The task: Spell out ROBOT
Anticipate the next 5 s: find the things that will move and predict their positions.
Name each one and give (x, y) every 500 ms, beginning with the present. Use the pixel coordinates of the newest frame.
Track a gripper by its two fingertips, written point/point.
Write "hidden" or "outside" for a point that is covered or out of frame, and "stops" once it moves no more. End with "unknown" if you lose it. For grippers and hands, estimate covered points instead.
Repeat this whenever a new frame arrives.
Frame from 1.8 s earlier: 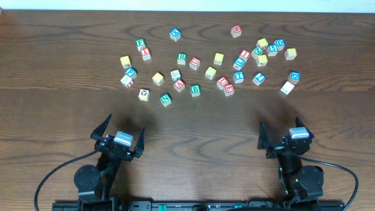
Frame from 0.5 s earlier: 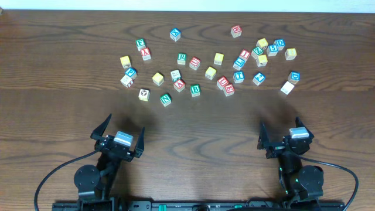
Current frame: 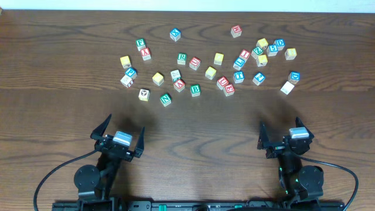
robot's left gripper: (112, 115)/(142, 127) (112, 115)/(142, 127) (112, 115)/(143, 127) (112, 114)/(142, 125) (102, 77)/(134, 85) (121, 59)/(150, 66) (144, 65)/(170, 75) (145, 58)/(173, 64) (154, 63)/(180, 66) (168, 50)/(193, 55) (169, 56)/(192, 60)

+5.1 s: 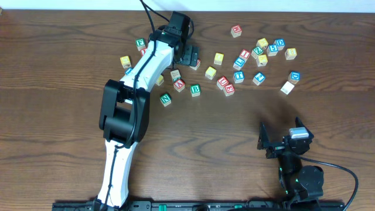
robot's left gripper: (168, 54)/(192, 58) (160, 52)/(183, 54) (165, 53)/(183, 55) (172, 53)/(188, 56) (174, 54)/(190, 57) (174, 53)/(190, 55) (173, 52)/(189, 55) (173, 53)/(188, 56) (173, 58)/(187, 60) (174, 55)/(187, 57) (177, 56)/(184, 57)

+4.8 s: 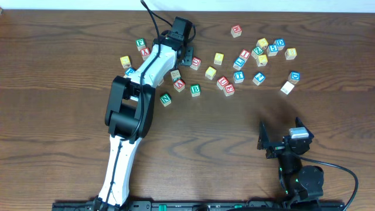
robot's left gripper: (176, 56)/(185, 57) (178, 56)/(184, 57) (177, 54)/(183, 55) (163, 30)/(171, 31) (151, 72)/(160, 73) (164, 110)/(172, 110) (167, 122)/(174, 122) (167, 126)/(174, 126) (165, 121)/(172, 121) stops

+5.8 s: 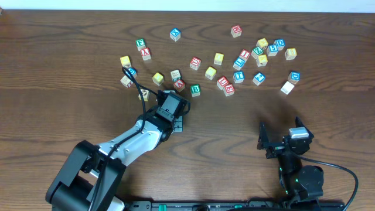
robot's left gripper: (166, 118)/(173, 119) (163, 119)/(176, 120) (161, 114)/(177, 115) (150, 100)/(175, 102) (132, 77)/(163, 82) (139, 59)/(163, 72) (145, 72)/(166, 85) (147, 68)/(168, 81) (148, 70)/(168, 82) stops

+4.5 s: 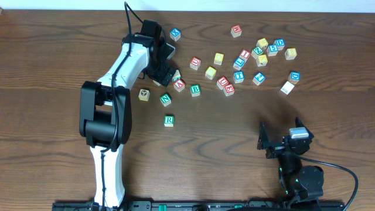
robot's left gripper: (148, 69)/(168, 81) (150, 70)/(170, 82) (152, 71)/(168, 81) (153, 72)/(167, 81) (153, 73)/(167, 83) (154, 74)/(165, 82) (157, 76)/(163, 80) (157, 76)/(162, 80) (156, 64)/(161, 67) (146, 57)/(154, 58) (180, 98)/(187, 101)

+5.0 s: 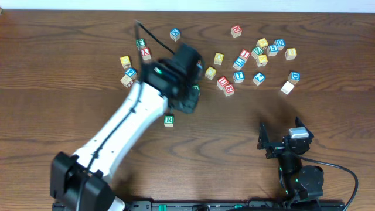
robot's left gripper: (180, 98)/(187, 101) (183, 120)/(189, 122) (178, 118)/(184, 118) (176, 120)/(183, 121) (179, 121)/(185, 122) (179, 121)/(186, 122) (180, 121)/(186, 122) (180, 121)/(186, 122) (178, 121)/(188, 122) stops

